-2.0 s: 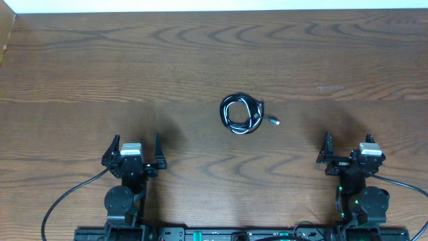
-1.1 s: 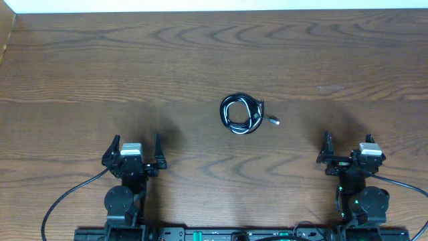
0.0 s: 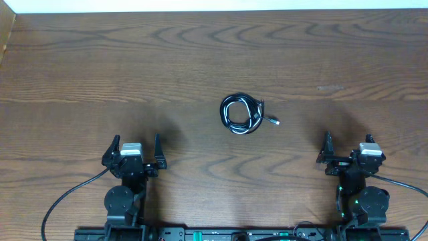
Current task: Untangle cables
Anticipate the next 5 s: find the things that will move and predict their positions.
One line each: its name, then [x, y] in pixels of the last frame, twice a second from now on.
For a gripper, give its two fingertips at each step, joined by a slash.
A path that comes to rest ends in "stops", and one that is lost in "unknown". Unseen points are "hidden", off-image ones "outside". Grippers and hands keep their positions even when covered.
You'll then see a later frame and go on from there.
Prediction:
robot's left gripper: [120, 136]/[157, 136] [120, 136]/[157, 136] [120, 136]/[157, 136] [120, 136]/[157, 136] [120, 136]/[157, 136] [126, 140]/[162, 141] [116, 156]/[154, 157] [111, 123]/[147, 123] [115, 115]/[155, 113] [115, 115]/[155, 114] [119, 117]/[158, 116]
robot's right gripper: [327, 133]/[365, 135] [327, 133]/[365, 135] [327, 133]/[365, 135] [327, 133]/[365, 135] [327, 133]/[365, 135] [327, 133]/[365, 135] [327, 133]/[365, 135] [327, 133]/[365, 135] [327, 133]/[365, 135] [324, 136]/[361, 137] [358, 141]/[408, 143]

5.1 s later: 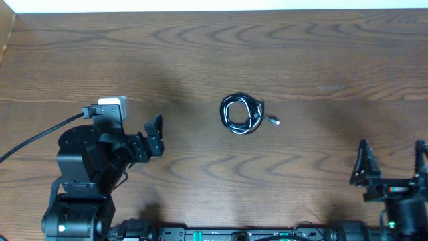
black cable: [243, 112] [243, 112] [243, 112] [243, 112] [243, 112] [243, 112] [246, 114] [246, 122] [245, 95] [249, 89] [256, 95]
white cable: [243, 116] [243, 116] [243, 116] [243, 116] [243, 116] [243, 116] [244, 117] [242, 124] [240, 97] [245, 92] [253, 97]
robot's left gripper: [123, 117]/[162, 117] [136, 117]/[172, 120] [156, 109]/[187, 113] [169, 91]/[198, 98] [209, 98]/[230, 106] [220, 105]/[239, 114] [221, 110]/[235, 116] [227, 112]/[228, 112] [234, 86]/[235, 87] [240, 76]/[241, 77] [249, 82]/[250, 83]
robot's right gripper: [363, 139]/[416, 139] [342, 100]/[390, 94] [319, 101]/[359, 91] [309, 99]/[345, 93] [304, 103]/[336, 103] [304, 111]/[335, 111] [303, 112]/[334, 113] [303, 113]/[334, 114] [296, 113]/[326, 112] [275, 112]/[298, 105] [265, 108]/[285, 103]

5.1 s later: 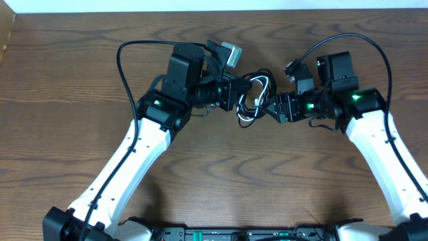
black cable: [257, 97] [255, 94] [231, 82] [195, 86] [217, 94] [247, 98] [250, 99] [251, 95] [283, 109] [285, 112] [259, 110]
white cable: [254, 98] [252, 97] [226, 84] [193, 89] [214, 96] [244, 99] [249, 99] [252, 94] [287, 114] [287, 119] [255, 115]
robot's left gripper: [250, 83]/[251, 84] [250, 81]/[251, 81] [214, 67]/[216, 67] [175, 71]/[176, 71] [208, 80]/[210, 81] [248, 80]/[249, 81] [258, 84]/[259, 84] [248, 74]/[249, 75] [203, 66]/[204, 66] [204, 67]/[205, 67] [204, 82]/[207, 83]
robot's right gripper: [264, 108]/[282, 103] [272, 111]/[272, 111] [295, 111]/[295, 111] [320, 113]/[321, 113] [277, 110]/[290, 108] [261, 112]/[267, 106] [260, 111]/[264, 105] [269, 113]/[269, 113] [309, 112]/[309, 112] [317, 114]/[317, 114] [272, 101]/[272, 100]

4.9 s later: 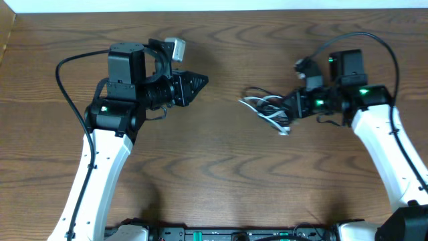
black cable: [272, 108] [248, 114] [245, 120] [245, 121] [245, 121] [245, 121] [245, 121] [246, 121] [247, 120] [238, 111] [246, 106]
white cable: [269, 114] [243, 118] [239, 124] [238, 126] [238, 126] [238, 126] [238, 126] [240, 126] [242, 124] [235, 113] [245, 107]
robot's left gripper: [204, 79]/[207, 79] [204, 88]/[208, 88] [218, 101]/[224, 103] [225, 111]/[232, 113] [226, 126]/[233, 129] [224, 127]/[230, 130] [226, 127]/[232, 130] [229, 132]/[230, 132] [230, 132]/[231, 132] [235, 101]/[236, 102] [236, 96]/[237, 96]
robot's right gripper: [281, 101]/[281, 101] [271, 110]/[292, 105] [289, 113]/[311, 113] [292, 112]/[315, 114] [291, 111]/[315, 113] [291, 111]/[315, 113] [291, 111]/[315, 113] [291, 111]/[315, 113] [291, 111]/[316, 114] [277, 116]/[300, 115] [256, 114]/[272, 110]

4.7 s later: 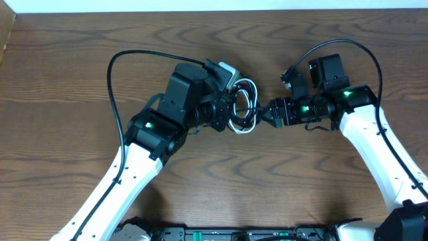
black cable: [245, 105] [248, 107] [254, 107] [270, 108] [272, 111] [263, 112] [262, 113] [257, 116] [251, 119] [245, 116] [241, 94]
white cable: [243, 106] [248, 108] [255, 110] [270, 115] [273, 116] [265, 113] [264, 114] [259, 118] [249, 119] [241, 115] [239, 97]
robot's left gripper: [234, 98]/[235, 99] [242, 94]/[243, 95] [248, 96]/[249, 97] [219, 81]/[220, 82] [198, 83]/[204, 85] [222, 84]/[229, 87] [248, 97]/[256, 102] [247, 96]/[255, 101] [251, 102]/[252, 102] [255, 91]/[255, 91] [245, 65]/[246, 66]
robot's right gripper: [261, 115]/[280, 113] [250, 108]/[266, 103] [264, 103]/[264, 103] [289, 112]/[289, 112] [282, 114]/[282, 114] [275, 107]/[275, 107] [274, 107]/[274, 107] [267, 111]/[267, 111] [268, 110]/[268, 110] [269, 113]/[296, 109] [259, 111]/[288, 109]

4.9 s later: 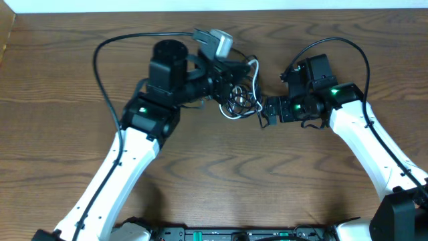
black cable: [243, 94] [232, 97] [229, 99] [231, 97] [224, 91] [224, 88] [225, 86] [233, 86] [253, 89] [263, 96] [272, 107]
white cable: [241, 96] [229, 99] [226, 102] [226, 102] [216, 96] [219, 91] [221, 88] [233, 88] [260, 94] [268, 101] [274, 114]
robot's left gripper: [247, 66]/[248, 67] [246, 67]/[247, 67] [246, 67]/[247, 68] [238, 68]/[239, 68] [224, 62]/[225, 63] [234, 60]/[235, 61] [239, 60]/[240, 60] [233, 64]/[234, 65] [191, 75]/[213, 77] [217, 92]/[236, 95] [237, 98]/[252, 100]
robot's right gripper: [262, 113]/[291, 110] [245, 109]/[270, 104] [235, 118]/[256, 111] [249, 122]/[273, 117] [227, 118]/[247, 109] [222, 118]/[242, 107] [234, 107]/[237, 106] [250, 106]/[250, 106] [283, 105]/[283, 105] [277, 93]/[277, 93] [280, 93]/[280, 93]

